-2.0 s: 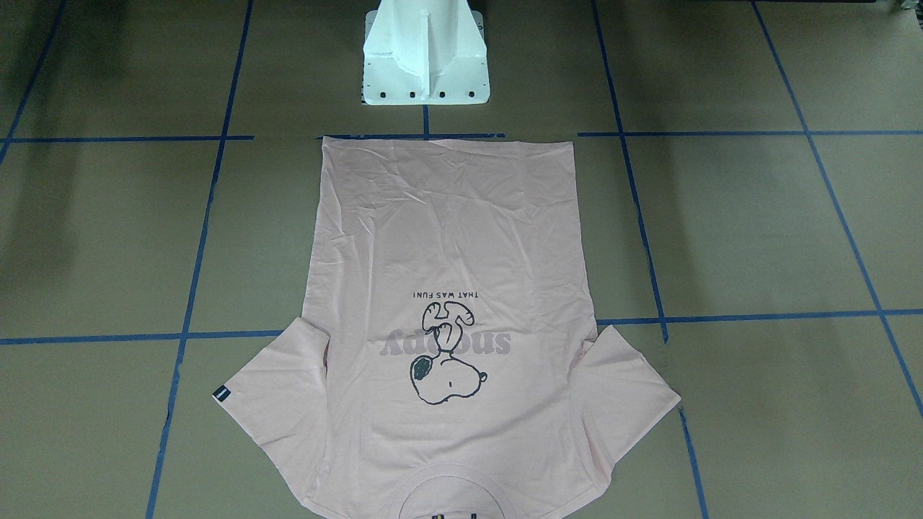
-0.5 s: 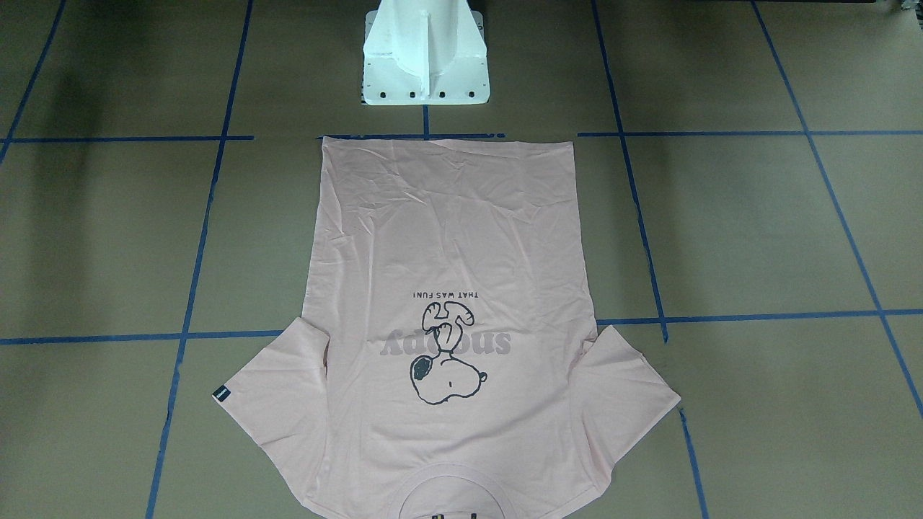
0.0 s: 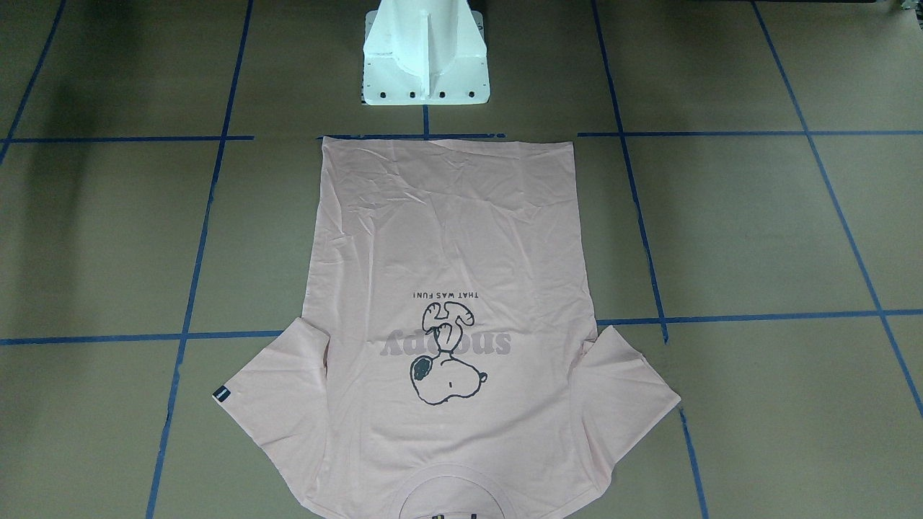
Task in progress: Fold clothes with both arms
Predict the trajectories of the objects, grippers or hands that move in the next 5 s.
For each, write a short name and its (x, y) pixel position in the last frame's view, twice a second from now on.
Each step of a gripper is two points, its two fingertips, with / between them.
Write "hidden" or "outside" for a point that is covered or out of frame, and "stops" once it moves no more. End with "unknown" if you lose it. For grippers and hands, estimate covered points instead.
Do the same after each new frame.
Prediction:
robot's right gripper: outside outside (124, 354)/(57, 359) (203, 395)/(155, 395) (228, 410)/(189, 407) (243, 407)/(205, 405) (240, 407)/(205, 404) (236, 408)/(203, 405) (233, 410)/(210, 408) (235, 411)/(233, 411) (304, 397)/(302, 396)

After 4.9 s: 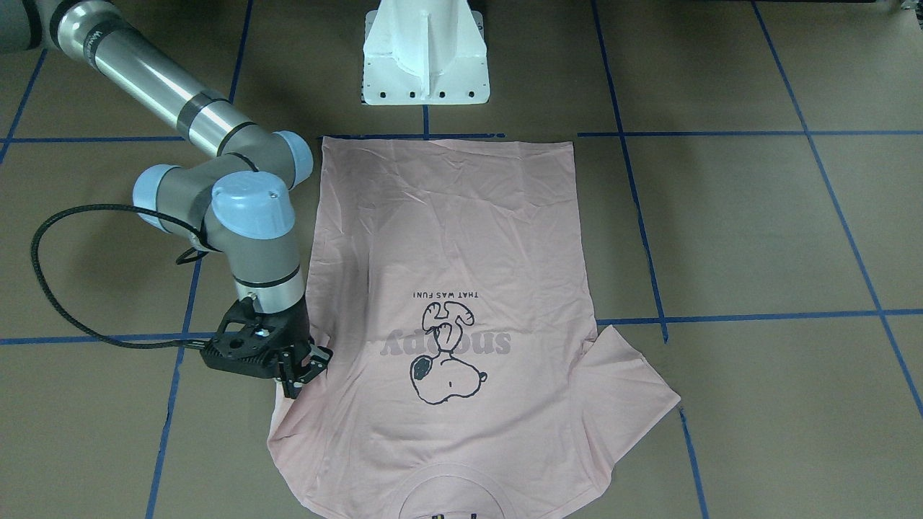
robot's left gripper: outside outside outside outside (891, 305)/(831, 281) (794, 345)/(754, 334) (737, 392)/(699, 387) (699, 401)/(668, 398) (691, 402)/(662, 399) stops
robot's right gripper: (289, 400)/(287, 400) (363, 380)/(362, 380) (381, 379)/(369, 377) (383, 385)/(328, 380) (227, 383)/(153, 395) (15, 358)/outside outside stops

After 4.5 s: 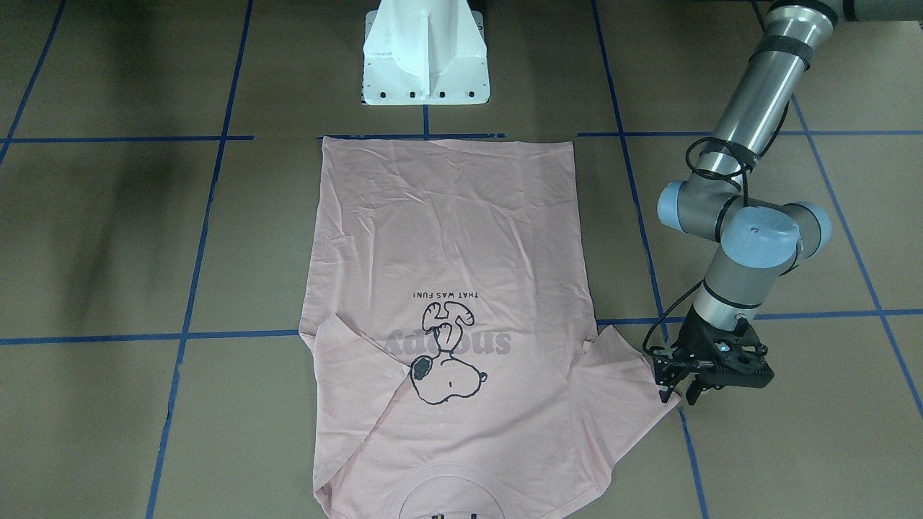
robot's left gripper: (689, 401)/(664, 399) (684, 400)/(663, 398) (667, 397)/(666, 397) (643, 393)/(642, 393) (556, 376)/(556, 376) (523, 384)/(522, 384) (541, 367)/(498, 363) (566, 292)/(511, 278) (594, 205)/(544, 191) (599, 164)/(556, 156) (587, 163)/(561, 161)
robot's right gripper: outside outside outside outside outside outside (2, 334)/outside (128, 237)/(62, 253) (258, 161)/(207, 163) (309, 134)/(267, 133) (314, 131)/(271, 130)

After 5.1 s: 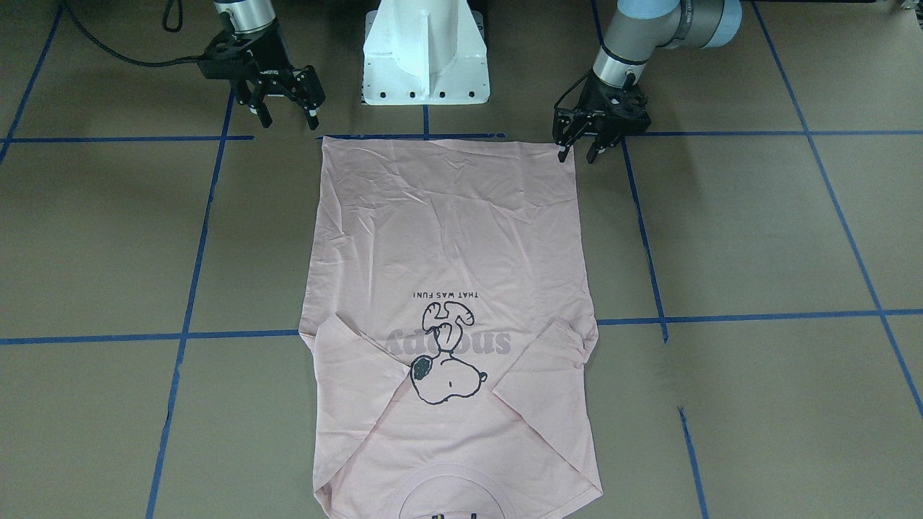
robot's left gripper: (588, 163)/(561, 162) (586, 163)/(562, 162) (581, 160)/(560, 158) (575, 157)/(560, 156) (566, 153)/(563, 152) (562, 151)/(561, 150) (549, 148)/(548, 148) stops
robot's right gripper: (315, 131)/(271, 130) (316, 131)/(273, 130) (317, 131)/(274, 130) (317, 131)/(274, 130) (316, 131)/(273, 130) (318, 140)/(276, 136) (337, 145)/(307, 141) (340, 146)/(310, 141) (337, 147)/(314, 143) (340, 148)/(321, 146) (336, 151)/(325, 149)

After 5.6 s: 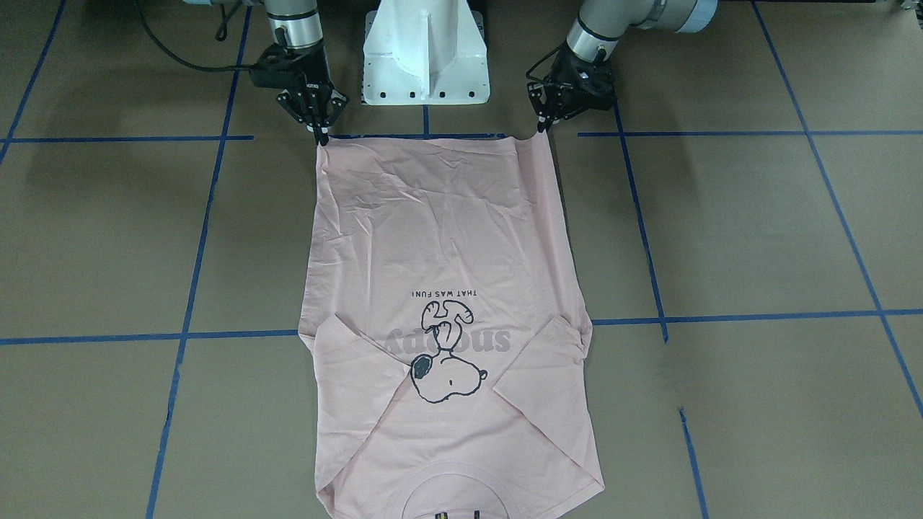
pink Snoopy T-shirt: (447, 334) (444, 224) (450, 236) (456, 262) (461, 283) stops
robot's left gripper: (541, 128)/(541, 128) (555, 25)/(553, 24) (560, 29)/(559, 28) (594, 150)/(592, 149) (614, 231)/(613, 231) (619, 298)/(618, 298) (622, 309)/(612, 308) (636, 268)/(591, 257) (624, 200)/(581, 192) (587, 189)/(565, 189) (568, 188)/(550, 189)
robot's right gripper: (323, 144)/(322, 144) (285, 50)/(284, 50) (294, 55)/(293, 55) (309, 185)/(308, 185) (321, 303)/(320, 303) (324, 356)/(323, 356) (323, 365)/(318, 364) (319, 362)/(266, 361) (280, 345)/(219, 349) stops

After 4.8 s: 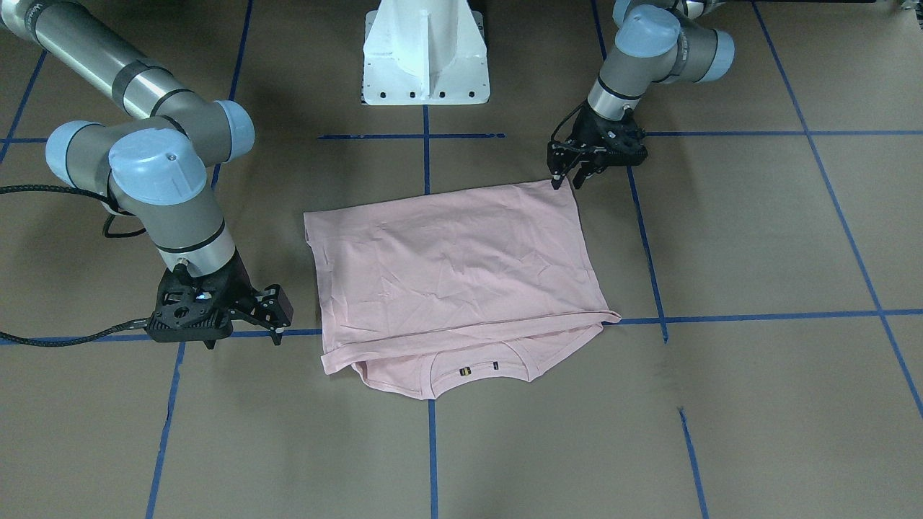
pink Snoopy T-shirt: (456, 284) (456, 284) (459, 286) (490, 314) (520, 339) (539, 354) (558, 369) stops
robot's left gripper: (575, 188)/(555, 188) (558, 188)/(554, 188) (564, 190)/(563, 190) (634, 255)/(633, 255) (680, 377)/(679, 377) (733, 432)/(720, 431) (756, 416)/(696, 404) stops
robot's right gripper: (276, 344)/(215, 348) (276, 344)/(214, 348) (276, 344)/(214, 348) (278, 343)/(217, 347) (278, 344)/(217, 347) (287, 342)/(226, 345) (375, 350)/(320, 346) (437, 358)/(400, 351) (445, 357)/(409, 351) (445, 350)/(414, 345) (439, 344)/(430, 343)

